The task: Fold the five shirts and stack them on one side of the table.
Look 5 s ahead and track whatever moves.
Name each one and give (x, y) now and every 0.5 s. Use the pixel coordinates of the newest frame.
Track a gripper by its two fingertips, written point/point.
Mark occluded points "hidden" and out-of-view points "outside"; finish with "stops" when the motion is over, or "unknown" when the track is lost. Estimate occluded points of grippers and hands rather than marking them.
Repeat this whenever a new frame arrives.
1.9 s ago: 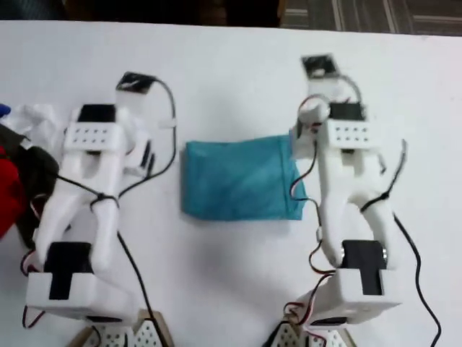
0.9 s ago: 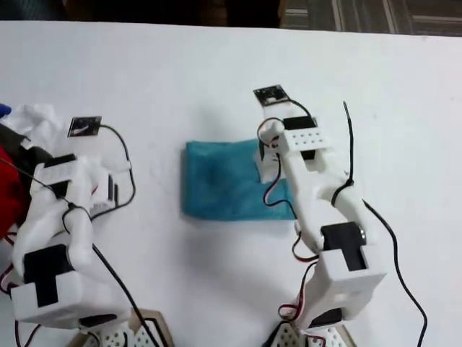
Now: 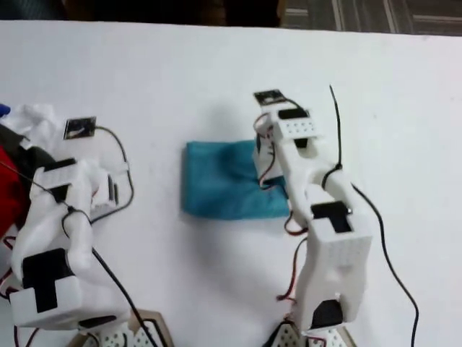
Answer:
folded teal shirt: (243, 179) (291, 162) (334, 143) (367, 121) (382, 117) stops
left gripper: (87, 200)/(95, 199) (87, 200)/(95, 199) (87, 200)/(95, 199) (87, 200)/(95, 199) (87, 200)/(95, 199) (87, 200)/(95, 199) (87, 200)/(95, 199) (87, 200)/(95, 199) (87, 200)/(95, 199) (87, 200)/(95, 199) (55, 203)/(70, 202)
right gripper: (274, 175)/(286, 171) (324, 154)/(331, 152) (366, 135)/(372, 134) (398, 121)/(404, 119) (412, 115)/(419, 114) (416, 101)/(436, 99) (409, 90)/(430, 88) (390, 103)/(413, 101) (350, 158)/(369, 155) (313, 223)/(325, 220) (309, 240)/(318, 237)

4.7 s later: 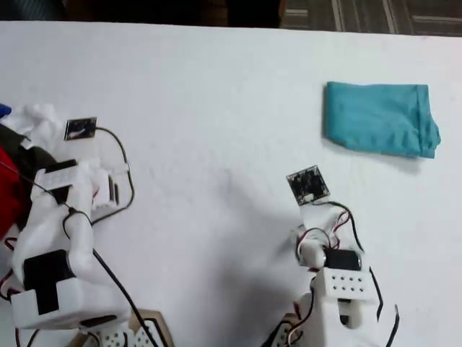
red shirt: (7, 192) (7, 192) (7, 192) (7, 192) (7, 190) (26, 181) (128, 145) (187, 160) (184, 171) stops
left gripper: (87, 200)/(95, 200) (35, 205)/(53, 204) outside outside outside outside (99, 117)/(105, 119) (146, 127)/(159, 132) (96, 147)/(128, 156) (1, 187)/(19, 187) outside
right gripper: (309, 240)/(318, 236) (309, 241)/(318, 237) (309, 241)/(318, 237) (309, 241)/(318, 237) (309, 241)/(318, 237) (310, 240)/(319, 237) (314, 236)/(323, 233) (314, 236)/(323, 233) (310, 227)/(320, 224) (279, 188)/(294, 180) (207, 177)/(227, 162)

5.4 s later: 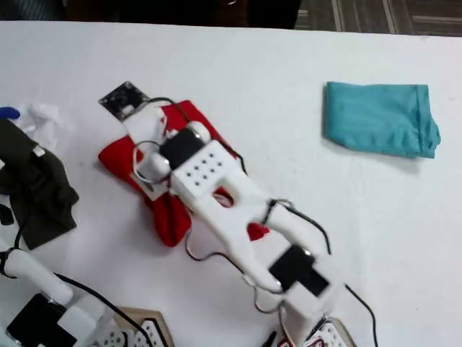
red shirt: (184, 171) (184, 171) (186, 170) (212, 172) (232, 177) (232, 181) (232, 181) (231, 178) (232, 163) (232, 149) (238, 142)
left gripper: outside outside outside (6, 203)/(24, 200) (91, 164)/(117, 165) (146, 147)/(174, 151) (164, 143)/(179, 146) (172, 135)/(178, 137) (144, 111)/(150, 113) (115, 87)/(122, 88) (92, 75)/(99, 76)
right gripper: (154, 189)/(175, 172) (161, 190)/(169, 183) (193, 161)/(199, 158) (302, 127)/(309, 124) (356, 189)/(362, 186) (351, 211)/(357, 207) (350, 211)/(356, 207) (353, 201)/(359, 198) (367, 151)/(373, 148) (381, 100)/(388, 99) (416, 69)/(422, 68)

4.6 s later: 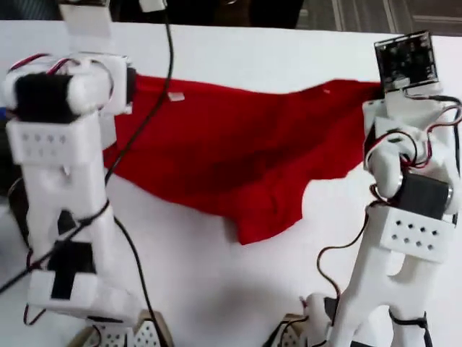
red shirt: (232, 146) (239, 140) (247, 138) (254, 164) (251, 174) (255, 186) (245, 189) (237, 182) (233, 171) (230, 176) (230, 186)
left gripper: (110, 82)/(116, 83) (88, 73)/(94, 74) (70, 65)/(77, 67) (44, 83)/(51, 86) (31, 90)/(38, 92) (33, 90)/(39, 92) (52, 89)/(58, 91) (94, 86)/(101, 87) (114, 77)/(121, 78) (113, 91)/(120, 92) (120, 120)/(126, 122)
right gripper: (383, 90)/(391, 89) (424, 63)/(430, 62) (458, 51)/(461, 52) (459, 93)/(461, 96) (459, 113)/(461, 116) (459, 182)/(461, 184) (446, 110)/(452, 110) (388, 66)/(395, 64) (346, 58)/(352, 56) (330, 87)/(336, 84) (319, 126)/(326, 123)

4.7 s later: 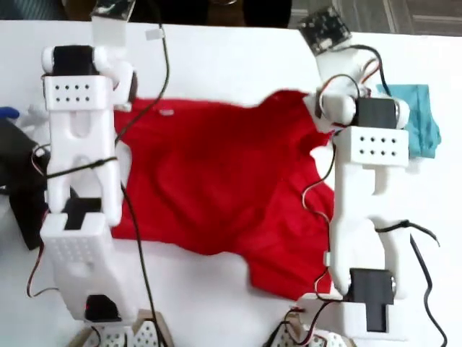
red shirt: (230, 182) (230, 189) (230, 196) (230, 199) (230, 199) (230, 198) (229, 197) stops
left gripper: (113, 104)/(120, 105) (124, 131)/(130, 133) (134, 158)/(141, 161) (134, 174)/(144, 180) (126, 181)/(142, 191) (117, 177)/(136, 186) (119, 176)/(135, 182) (121, 176)/(128, 179) (120, 168)/(133, 175) (122, 170)/(134, 176) (114, 166)/(121, 170)
right gripper: (323, 108)/(329, 106) (317, 138)/(323, 135) (311, 168)/(317, 165) (308, 180)/(315, 176) (308, 180)/(315, 176) (308, 180)/(315, 176) (308, 180)/(315, 176) (308, 180)/(315, 176) (308, 180)/(315, 176) (308, 180)/(315, 176) (309, 170)/(316, 166)

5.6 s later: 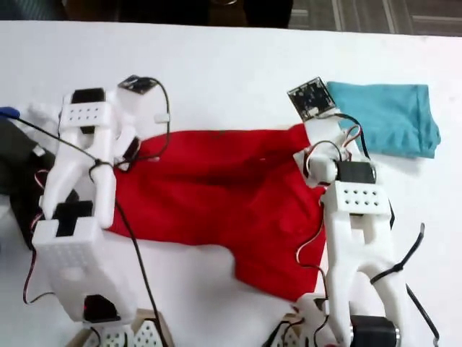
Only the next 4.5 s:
red shirt: (225, 197) (225, 196) (230, 187) (236, 177) (254, 204) (254, 236) (254, 244) (258, 248) (261, 252) (263, 254)
left gripper: (117, 168)/(123, 171) (113, 152)/(120, 155) (94, 135)/(101, 137) (74, 118)/(83, 120) (43, 133)/(53, 146) (27, 139)/(38, 154) (28, 141)/(40, 156) (31, 156)/(43, 171) (34, 171)/(47, 186) (35, 180)/(49, 195)
right gripper: (310, 163)/(316, 160) (313, 162)/(320, 158) (355, 127)/(363, 124) (397, 92)/(406, 89) (458, 160)/(461, 163) outside outside outside outside outside

